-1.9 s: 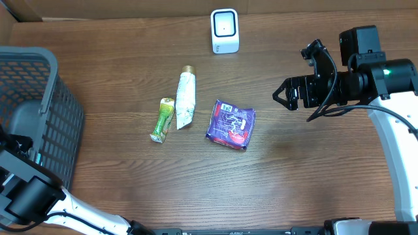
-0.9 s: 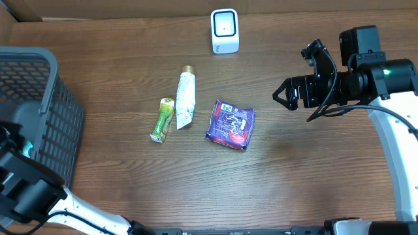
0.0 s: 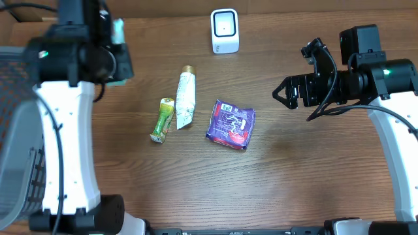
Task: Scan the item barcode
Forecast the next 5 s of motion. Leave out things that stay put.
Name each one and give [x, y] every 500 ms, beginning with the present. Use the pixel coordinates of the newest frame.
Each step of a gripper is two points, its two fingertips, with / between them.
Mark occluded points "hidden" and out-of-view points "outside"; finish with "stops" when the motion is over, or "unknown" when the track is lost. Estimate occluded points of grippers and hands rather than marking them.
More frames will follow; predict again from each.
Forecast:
teal snack packet: [118, 52] [138, 97] [142, 115] [141, 124] stops
robot's left gripper: [119, 70]/[120, 70] [138, 107]/[139, 107] [140, 124]/[146, 124] [127, 129]/[158, 128] [111, 92]/[148, 89] stops
robot's right gripper: [272, 96]/[300, 91] [272, 95]/[300, 91] [272, 95]/[300, 91] [274, 94]/[298, 90] [286, 84]/[315, 79] [303, 75]/[337, 76] [306, 80]/[344, 80] [305, 85]/[342, 86] [305, 91]/[342, 91] [301, 92]/[338, 93] [291, 90]/[326, 92]

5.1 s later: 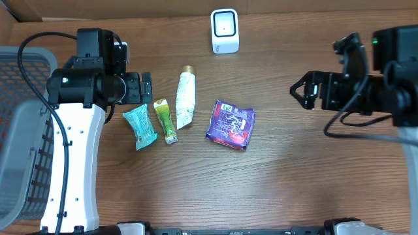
purple square pack: [231, 125] [231, 125] [231, 125] [230, 125] [229, 124] [230, 124] [236, 119] [244, 112] [246, 110] [248, 110] [255, 108]
robot's right gripper: [287, 92]/[321, 95] [273, 107]/[301, 112] [255, 120]/[280, 124] [238, 134]/[261, 146] [235, 127]/[252, 138] [237, 134]/[242, 137] [248, 115]/[254, 114] [251, 109]/[277, 113] [231, 100]/[250, 105] [202, 114]/[223, 116] [223, 122]/[244, 124]

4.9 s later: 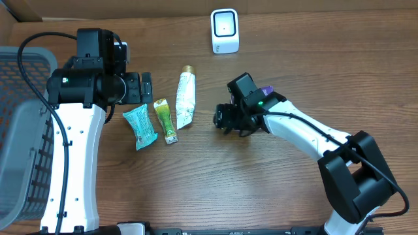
purple square pack: [253, 108] [260, 107] [260, 107] [260, 107] [250, 108] [251, 114] [262, 51] hidden [240, 1] stops
robot's right gripper: [217, 122]/[239, 124] [251, 86]/[276, 94] [273, 97]/[293, 106] [267, 106]/[283, 112] [261, 117]/[267, 118] [263, 121]/[264, 121] [276, 61]/[277, 61] outside [250, 1]/[251, 0] [250, 2]/[250, 2] [247, 9]/[247, 8]

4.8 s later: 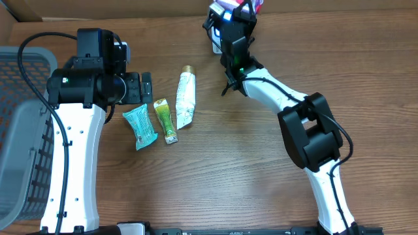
purple square pack: [240, 2] [240, 4] [239, 7] [232, 18] [238, 56] [244, 93] [246, 100] [247, 103] [247, 103] [247, 103] [278, 106]
robot's right gripper: [248, 7]/[248, 7] [247, 9]/[248, 8] [248, 15]/[248, 14] [252, 34]/[252, 33] [253, 76]/[254, 76] [254, 103]/[254, 104] [252, 113]/[262, 118] [239, 88]/[265, 96] [204, 86]/[227, 88] [200, 93]/[220, 96] [229, 99]/[243, 104]

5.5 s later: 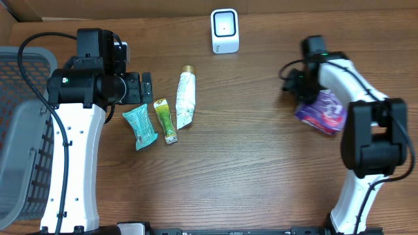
purple square pack: [322, 110] [340, 115] [354, 119] [357, 107] [360, 100] [362, 96] stops
white tube with gold cap: [186, 98] [186, 98] [186, 98] [186, 98] [186, 98] [186, 98] [186, 98] [186, 98] [185, 99] [190, 107] [203, 111]
robot's right gripper: [287, 92]/[301, 99] [307, 95]/[323, 104] [310, 123]/[331, 134] [332, 113]/[354, 122] [324, 104]/[345, 110] [246, 83]/[266, 88] [187, 98]/[210, 98] [178, 100]/[203, 98] [179, 103]/[195, 101] [192, 109]/[197, 109] [213, 113]/[231, 115]

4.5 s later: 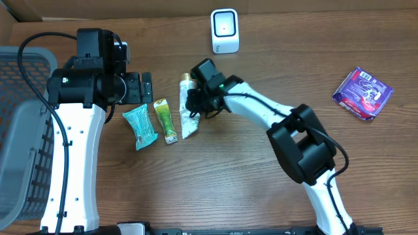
white tube with gold cap: [189, 106] [202, 110] [207, 113] [203, 113] [218, 111] [232, 106] [232, 106] [230, 106] [224, 103] [222, 100] hidden
robot's right gripper: [190, 108]/[195, 108] [213, 113]/[231, 115] [197, 120]/[215, 123] [201, 123]/[202, 124] [226, 118]/[231, 118] [243, 96]/[256, 96] [231, 115]/[247, 109] [226, 117]/[242, 114] [226, 114]/[230, 114] [225, 114]/[228, 114] [229, 64]/[233, 63]

